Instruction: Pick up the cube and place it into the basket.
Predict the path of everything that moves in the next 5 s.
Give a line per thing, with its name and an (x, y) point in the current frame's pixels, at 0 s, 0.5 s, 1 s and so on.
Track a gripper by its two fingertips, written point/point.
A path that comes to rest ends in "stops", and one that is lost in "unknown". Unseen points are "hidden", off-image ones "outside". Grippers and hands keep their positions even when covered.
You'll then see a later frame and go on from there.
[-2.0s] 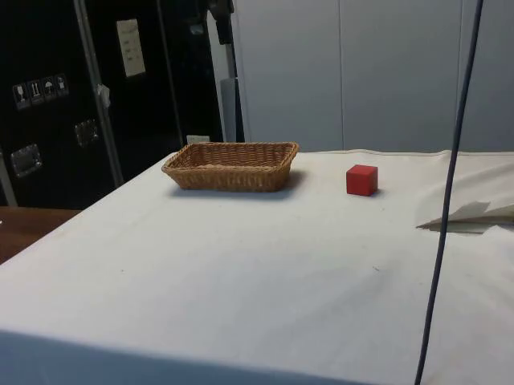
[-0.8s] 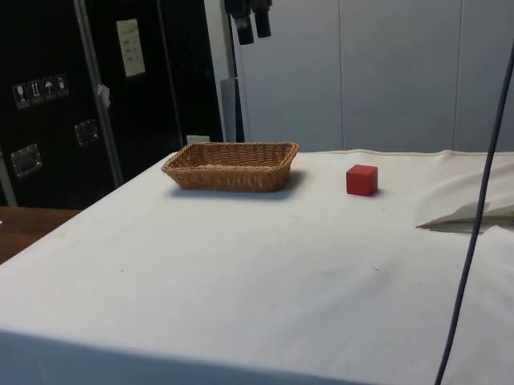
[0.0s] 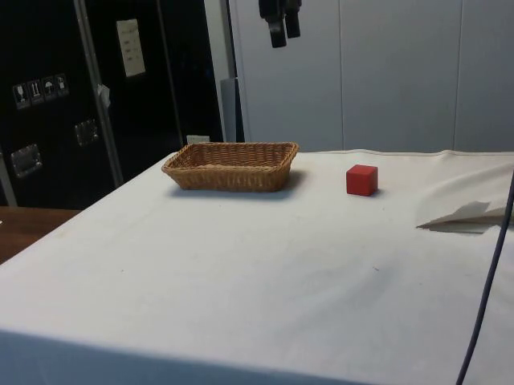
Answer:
robot gripper: (279, 45)/(294, 35) (299, 51)/(312, 40) (316, 55)/(328, 44) (332, 59)/(343, 49) (346, 64)/(356, 53) (356, 69)/(366, 59) (361, 76)/(373, 66) (364, 82)/(376, 73) (362, 94)/(373, 83) (360, 102)/(371, 91) (360, 109)/(371, 97)

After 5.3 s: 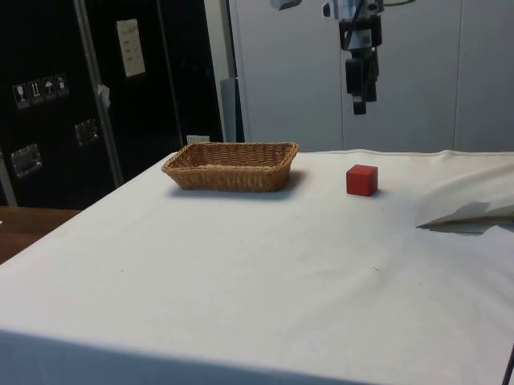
robot gripper: (360, 112)/(370, 100) (362, 124)/(373, 111) (358, 140)/(369, 125) (358, 147)/(370, 132) (359, 153)/(371, 139) (359, 156)/(371, 143) (358, 157)/(369, 144) (356, 165)/(368, 150) (355, 172)/(368, 156) (357, 176)/(370, 160) (353, 182)/(367, 165)

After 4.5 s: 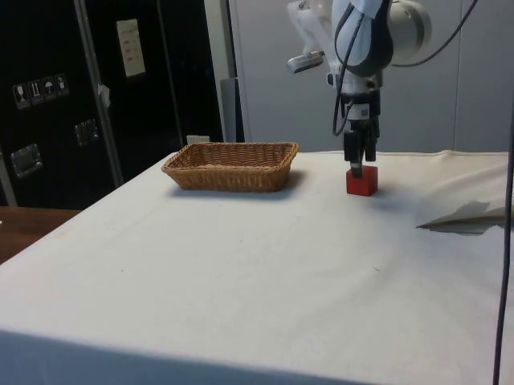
red cube: (362, 180) (362, 180) (362, 180) (362, 180) (362, 179) (359, 174) (353, 162) (349, 151) (346, 136) (343, 118) (341, 97)
robot gripper: (357, 176)/(370, 160) (353, 182)/(367, 165) (353, 186)/(367, 169) (355, 188)/(367, 172) (356, 189)/(366, 174) (354, 185)/(364, 171) (348, 173)/(358, 159) (344, 161)/(354, 148) (341, 145)/(351, 133) (339, 127)/(348, 116) (337, 107)/(346, 96)

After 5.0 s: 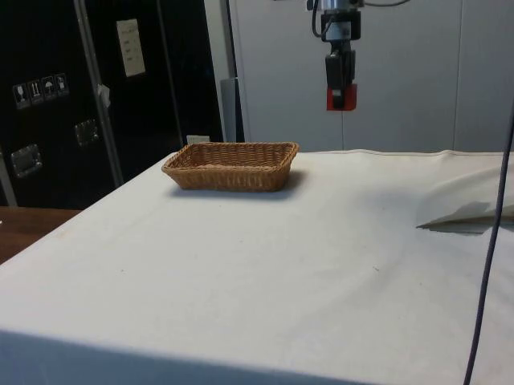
red cube: (341, 97) (340, 86) (331, 77) (321, 68) (298, 66) (277, 69) (257, 72) (236, 75) (234, 79) (231, 86) (230, 97)
robot gripper: (337, 107)/(346, 96) (337, 95)/(345, 86) (327, 86)/(335, 77) (317, 77)/(325, 68) (295, 75)/(303, 67) (274, 78)/(282, 70) (254, 81)/(262, 72) (233, 84)/(242, 75) (231, 88)/(240, 79) (227, 96)/(237, 86) (226, 107)/(236, 97)

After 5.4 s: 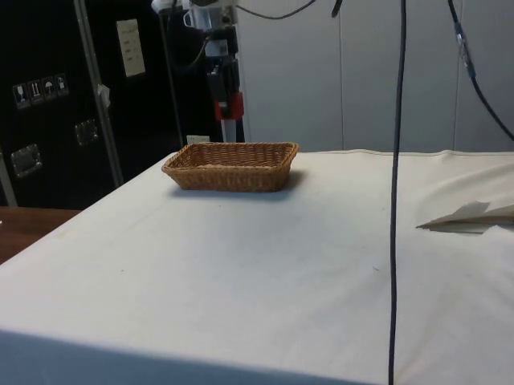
red cube: (229, 106) (230, 120) (232, 135) (233, 149) (235, 154) (239, 154) (238, 155) (234, 158) (234, 160) stops
robot gripper: (226, 115)/(235, 105) (227, 130)/(237, 119) (228, 145)/(238, 133) (229, 160)/(239, 147) (230, 164)/(241, 151) (234, 164)/(245, 151) (233, 165)/(243, 152) (229, 168)/(240, 154) (228, 169)/(240, 155) (226, 171)/(240, 155) (223, 162)/(238, 146)

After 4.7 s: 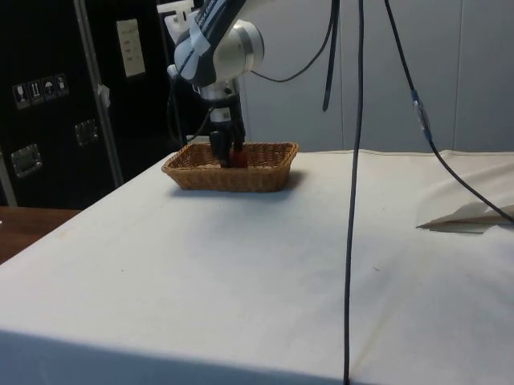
robot gripper: (226, 172)/(240, 156) (222, 156)/(237, 139) (218, 140)/(233, 123) (216, 128)/(231, 112) (216, 122)/(231, 109) (218, 121)/(233, 110) (221, 120)/(235, 111) (228, 120)/(239, 113) (236, 116)/(246, 108) (244, 110)/(254, 103) (255, 104)/(263, 99)

